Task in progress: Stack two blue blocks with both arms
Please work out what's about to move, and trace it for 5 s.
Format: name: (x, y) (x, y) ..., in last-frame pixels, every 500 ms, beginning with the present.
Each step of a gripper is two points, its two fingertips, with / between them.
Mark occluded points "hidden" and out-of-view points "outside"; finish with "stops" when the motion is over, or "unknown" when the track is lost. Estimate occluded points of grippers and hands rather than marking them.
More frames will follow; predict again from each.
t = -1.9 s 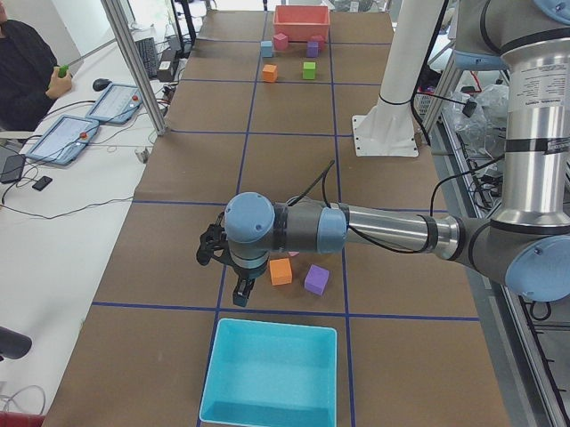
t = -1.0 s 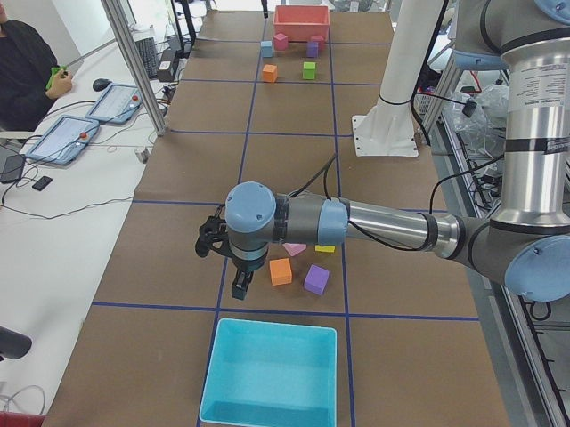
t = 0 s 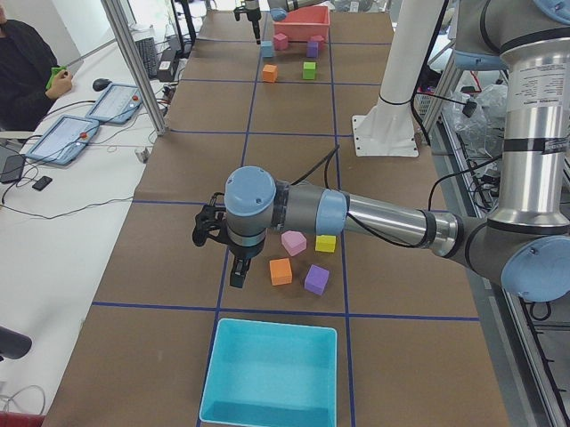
light blue block: (266, 49) (266, 49) (266, 49) (267, 50) (267, 50) (265, 51) (259, 49) (258, 48) (267, 67) (275, 86) (275, 93)
robot's left gripper: (239, 280)/(249, 248) (239, 280)/(249, 247) (239, 280)/(249, 247) (239, 280)/(249, 247) (239, 280)/(249, 247) (236, 276)/(245, 243) (228, 240)/(235, 211) (236, 211)/(239, 188) (241, 214)/(242, 192) (245, 221)/(244, 201) (254, 219)/(253, 198)
robot's right gripper: (259, 42)/(258, 34) (262, 45)/(261, 37) (265, 47)/(264, 39) (267, 50)/(265, 42) (267, 51)/(266, 44) (265, 53)/(264, 48) (257, 48)/(257, 43) (259, 55)/(260, 49) (265, 73)/(268, 67) (274, 90)/(277, 83) (277, 104)/(280, 96)

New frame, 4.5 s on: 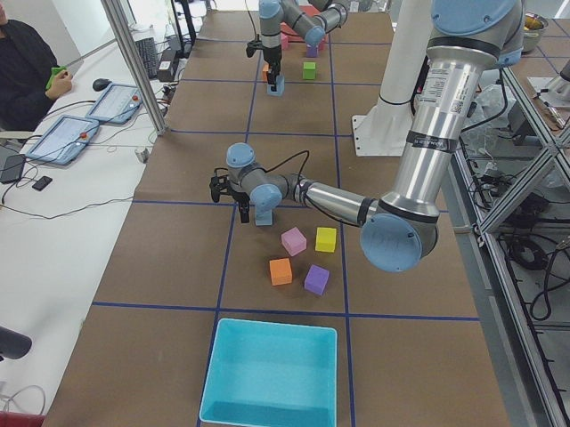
light blue block: (275, 85) (275, 93) (275, 100) (275, 108) (275, 111) (274, 115) (274, 118) (275, 120) (276, 122) stops
robot's left gripper: (245, 221)/(244, 201) (254, 219)/(252, 199) (260, 221)/(258, 201) (262, 219)/(259, 200) (265, 212)/(261, 194) (267, 216)/(262, 199) (268, 219)/(263, 201) (268, 222)/(263, 204) stops
robot's right gripper: (274, 90)/(277, 83) (277, 103)/(280, 96) (274, 112)/(277, 104) (274, 113)/(277, 105) (274, 113)/(277, 106) (271, 117)/(273, 110) (274, 124)/(276, 117) (276, 127)/(278, 119) (276, 127)/(277, 119) (276, 128)/(277, 117) (276, 127)/(277, 114)

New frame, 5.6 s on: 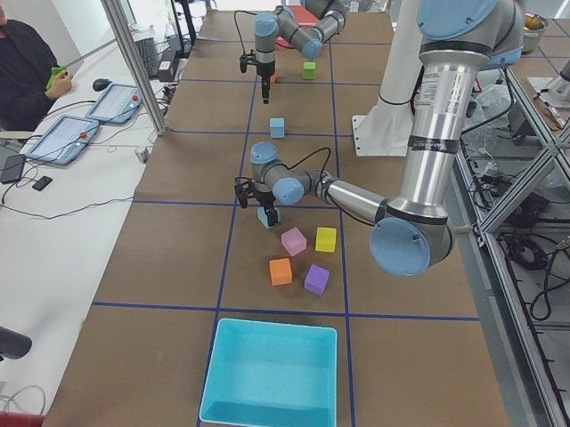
light blue block: (269, 216) (269, 210) (268, 205) (269, 184) (271, 151) (273, 119) (273, 113) (272, 113) (272, 115) stops
robot's left gripper: (271, 225)/(264, 207) (272, 224)/(266, 207) (271, 218)/(267, 207) (268, 187)/(264, 176) (267, 145)/(266, 136) (273, 123)/(273, 115) (275, 117)/(274, 109) (273, 120)/(273, 112) (273, 122)/(273, 115) (276, 123)/(276, 115) (278, 123)/(278, 115)
robot's right gripper: (267, 103)/(267, 91) (255, 75)/(256, 64) (248, 40)/(248, 32) (246, 18)/(246, 9) (252, 9)/outside (258, 2)/outside stops

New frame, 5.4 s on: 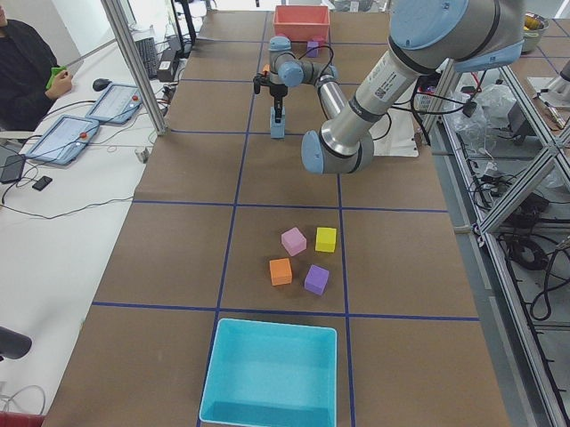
robot's left gripper: (278, 123)/(278, 115) (279, 124)/(279, 114) (278, 118)/(279, 105) (266, 115)/(270, 100) (232, 140)/(241, 122) (213, 191)/(227, 169) (222, 238)/(236, 213) (244, 271)/(255, 242) (242, 309)/(251, 278) (244, 320)/(251, 287) (249, 323)/(254, 290)
robot's right gripper: (259, 5)/outside (259, 5)/outside (259, 5)/outside (259, 5)/outside (260, 5)/outside (266, 5)/outside (274, 3)/outside (279, 1)/outside stops

